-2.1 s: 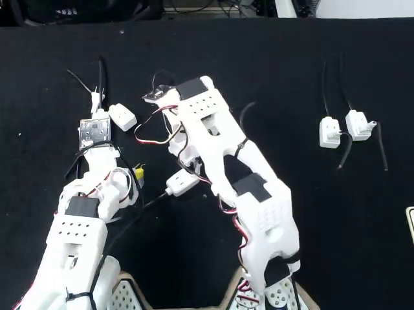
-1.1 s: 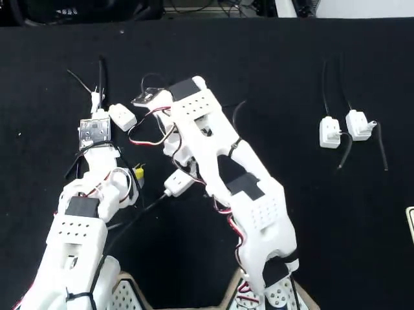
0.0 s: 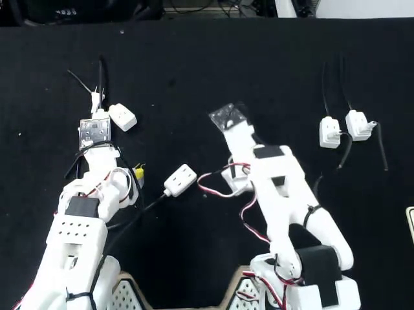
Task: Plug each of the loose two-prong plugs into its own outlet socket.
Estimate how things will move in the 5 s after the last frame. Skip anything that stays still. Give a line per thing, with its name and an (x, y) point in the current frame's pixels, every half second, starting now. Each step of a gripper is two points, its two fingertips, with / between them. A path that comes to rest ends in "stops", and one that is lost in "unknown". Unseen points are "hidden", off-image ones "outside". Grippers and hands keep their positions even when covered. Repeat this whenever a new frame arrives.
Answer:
right gripper: (234, 176)/(243, 170) (239, 192)/(248, 187) (241, 193)/(250, 187) (184, 183)/(192, 176) (153, 179)/(159, 172) (145, 176)/(151, 168) (142, 175)/(149, 167) (142, 174)/(148, 166) stops

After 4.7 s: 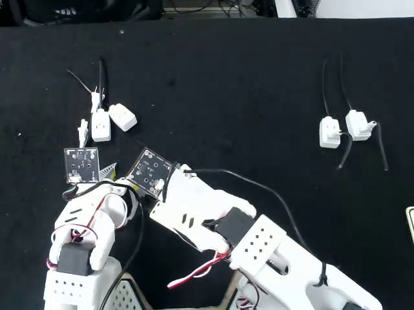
right gripper: (142, 172)/(149, 164) (142, 170)/(148, 163) (162, 169)/(169, 162) (182, 168)/(190, 161) (192, 169)/(201, 162) (195, 171)/(204, 164) (195, 170)/(204, 163) (195, 169)/(203, 162) (193, 167)/(201, 161) stops

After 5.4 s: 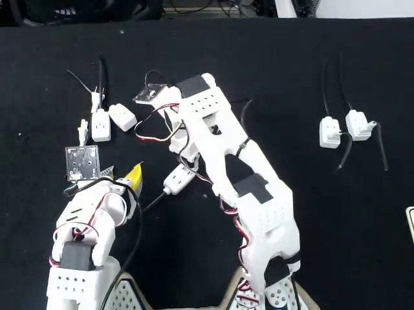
right gripper: (193, 169)/(202, 162) (193, 169)/(202, 162) (191, 169)/(200, 163) (188, 170)/(197, 163) (189, 170)/(197, 163) (190, 169)/(199, 163) (191, 169)/(199, 162) (191, 169)/(200, 163) (188, 168)/(196, 161) (184, 166)/(193, 160) (186, 169)/(195, 163)

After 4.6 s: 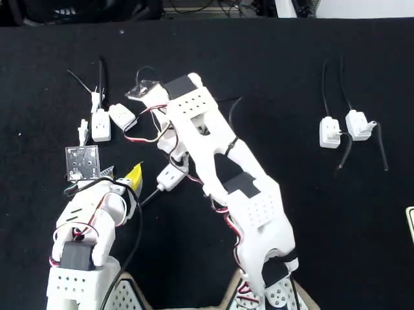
right gripper: (184, 166)/(192, 160) (186, 169)/(194, 163) (183, 168)/(191, 162) (180, 166)/(188, 160) (176, 164)/(184, 157) (179, 161)/(187, 155) (205, 155)/(214, 148) (212, 175)/(221, 169) (226, 190)/(234, 183) (232, 193)/(241, 187) (208, 176)/(216, 169)

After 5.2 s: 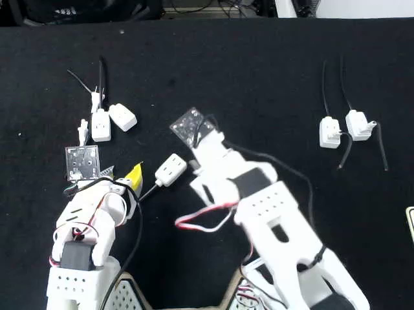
white outlet socket with black cord: (171, 170) (171, 170) hidden (171, 170) (171, 170) (171, 170) (175, 173) (194, 187) (196, 189) (206, 194) (206, 194)
left gripper: (114, 166)/(142, 162) (117, 154)/(145, 151) (134, 159)/(162, 161) (130, 157)/(158, 158) (116, 154)/(144, 152) (111, 159)/(139, 156) (134, 161)/(161, 161) (156, 171)/(181, 175) (149, 182)/(174, 187) (162, 191)/(184, 200) (129, 191)/(154, 195)
right gripper: (192, 165)/(200, 158) (167, 173)/(175, 165) (167, 176)/(174, 169) (170, 178)/(177, 171) (178, 176)/(186, 169) (199, 165)/(207, 158) (219, 162)/(228, 157) (234, 161)/(244, 158) (234, 162)/(245, 158) (234, 167)/(244, 162) (231, 180)/(241, 174)

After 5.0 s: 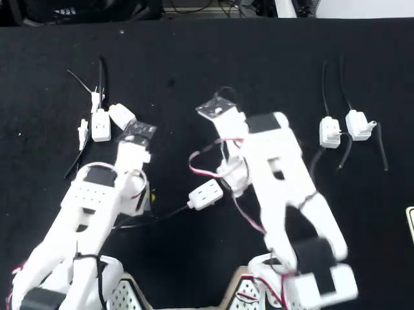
left gripper: (129, 191)/(154, 195) (126, 197)/(151, 201) (125, 199)/(150, 204) (125, 199)/(150, 204) (125, 199)/(150, 204) (125, 199)/(150, 204) (125, 199)/(150, 204) (125, 199)/(150, 204) (126, 199)/(150, 206) (126, 200)/(149, 208) (120, 200)/(143, 206)
right gripper: (231, 180)/(241, 174) (218, 181)/(227, 175) (214, 184)/(223, 178) (214, 185)/(223, 179) (215, 186)/(224, 180) (216, 187)/(225, 181) (213, 189)/(222, 182) (204, 190)/(211, 181) (199, 194)/(203, 185) (195, 199)/(198, 188) (196, 197)/(198, 187)

